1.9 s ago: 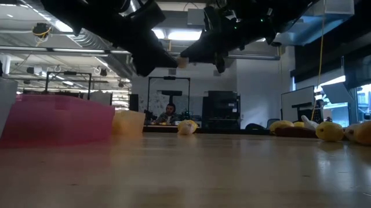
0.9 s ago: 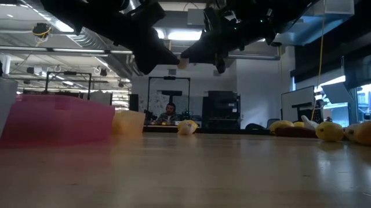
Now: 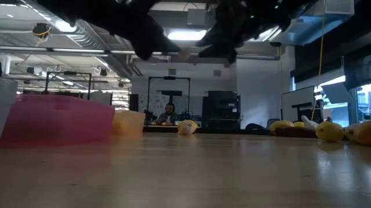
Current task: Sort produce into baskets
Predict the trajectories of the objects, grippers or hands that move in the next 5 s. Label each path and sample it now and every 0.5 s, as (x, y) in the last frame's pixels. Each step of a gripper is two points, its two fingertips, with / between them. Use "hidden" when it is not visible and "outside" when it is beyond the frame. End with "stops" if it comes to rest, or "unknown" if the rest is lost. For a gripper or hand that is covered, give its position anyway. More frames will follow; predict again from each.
small beige garlic bulb: (184, 54) (155, 40) hidden hidden hidden hidden hidden hidden hidden hidden hidden
robot's left gripper: (178, 48)/(178, 48) (145, 34)/(145, 34) outside outside outside outside outside outside outside (57, 28)/(54, 21) (98, 39)/(98, 37)
robot's right gripper: (200, 47)/(202, 57) (240, 82)/(240, 88) (246, 98)/(247, 103) (245, 97)/(246, 102) (244, 97)/(245, 101) (244, 98)/(245, 101) (244, 98)/(245, 101) (244, 98)/(246, 101) (244, 98)/(245, 101) (231, 88)/(234, 93) (209, 96)/(217, 98)

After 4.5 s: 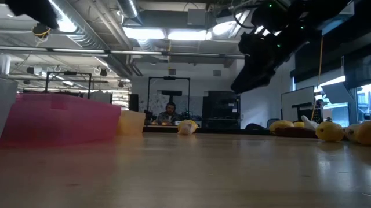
pale garlic bulb: (186, 129) (186, 129) (186, 129) (186, 129) (187, 129) (188, 129) (190, 129) (188, 117) (178, 90) (170, 71) (165, 60)
robot's left gripper: (57, 28)/(54, 21) (98, 39)/(98, 37) (120, 61)/(119, 59) (136, 65)/(136, 62) (137, 65)/(137, 63) (139, 63)/(139, 61) (141, 61)/(141, 59) (141, 61)/(141, 60) (141, 64)/(142, 62) (141, 64)/(143, 61) (144, 59)/(142, 53)
robot's right gripper: (231, 88)/(234, 93) (209, 96)/(217, 98) (202, 109)/(211, 109) (187, 111)/(198, 111) (184, 119)/(196, 118) (184, 127)/(194, 125) (190, 127)/(193, 126) (188, 114)/(191, 114) (182, 87)/(184, 87) (171, 52)/(172, 54) (169, 47)/(169, 50)

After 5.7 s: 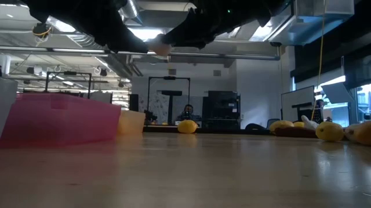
pale garlic bulb: (159, 46) (161, 50) (148, 40) (108, 24) (42, 14) hidden hidden hidden hidden hidden hidden
robot's left gripper: (148, 50)/(146, 48) (146, 50)/(146, 50) (139, 34)/(139, 34) (100, 10)/(100, 9) outside outside outside outside outside outside (49, 29)/(42, 8)
robot's right gripper: (165, 43)/(165, 45) (165, 46)/(165, 48) (193, 55)/(193, 58) (210, 75)/(211, 74) (212, 76)/(212, 75) (209, 74)/(210, 73) (209, 75)/(209, 74) (210, 76)/(210, 75) (210, 76)/(210, 75) (210, 75)/(209, 75) (221, 81)/(222, 79)

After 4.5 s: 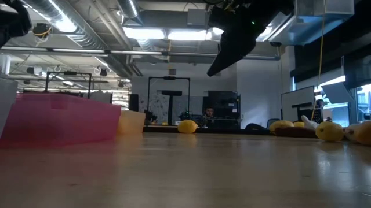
yellow lemon: (330, 132) (330, 132) (330, 132) (330, 132) (330, 132) (330, 132) (331, 132) (330, 132) (325, 132) (298, 130) (256, 109)
robot's left gripper: outside (49, 29)/(42, 8) (103, 25)/(99, 16) (111, 37)/(110, 32) (117, 45)/(117, 41) (118, 44)/(118, 41) (120, 41)/(120, 37) (120, 41)/(120, 37) (120, 41)/(120, 37) (122, 45)/(123, 41) (136, 62)/(139, 58)
robot's right gripper: (210, 75)/(209, 75) (221, 81)/(222, 79) (272, 80)/(272, 78) (317, 107)/(314, 104) (324, 109)/(320, 105) (336, 120)/(331, 113) (332, 127)/(326, 119) (335, 131)/(325, 122) (329, 130)/(324, 125) (296, 126)/(294, 124) (265, 117)/(264, 116)

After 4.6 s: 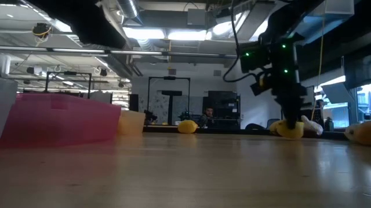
yellow lemon: (291, 129) (247, 104) (202, 78) (180, 47) (169, 28) (169, 29) (167, 33) (161, 53) (148, 64) (129, 66) (112, 74)
robot's left gripper: (124, 47)/(125, 43) (139, 66)/(143, 62) (156, 66)/(161, 63) (162, 56)/(166, 52) (167, 43)/(170, 36) (168, 39)/(170, 35) (167, 43)/(169, 39) (159, 63)/(162, 60) (144, 72)/(149, 71) (126, 67)/(132, 67) (108, 78)/(114, 78)
robot's right gripper: (290, 126)/(288, 123) (256, 112)/(256, 111) (202, 75)/(204, 77) (177, 35)/(178, 43) (172, 24)/(173, 33) (172, 24)/(173, 33) (201, 30)/(200, 42) (250, 101)/(248, 101) (263, 128)/(263, 126) (264, 134)/(265, 133) (264, 135)/(266, 134)

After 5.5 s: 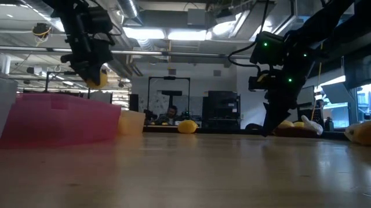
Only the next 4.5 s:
yellow lemon: (96, 80) (92, 87) (94, 96) (93, 106) (92, 107) hidden hidden hidden hidden hidden
robot's left gripper: (91, 84)/(98, 84) (87, 91)/(95, 92) (89, 100)/(97, 101) (85, 105)/(93, 108) (85, 105)/(92, 109) (83, 103)/(93, 108) (104, 73)/(113, 74) (124, 74)/(132, 72) (132, 74)/(139, 70) (131, 74)/(139, 70)
robot's right gripper: (263, 135)/(265, 133) (263, 134)/(265, 132) (263, 134)/(265, 132) (263, 134)/(265, 132) (263, 134)/(265, 132) (263, 134)/(265, 132) (257, 131)/(259, 129) (240, 116)/(247, 115) (232, 108)/(240, 109) (223, 111)/(231, 112)

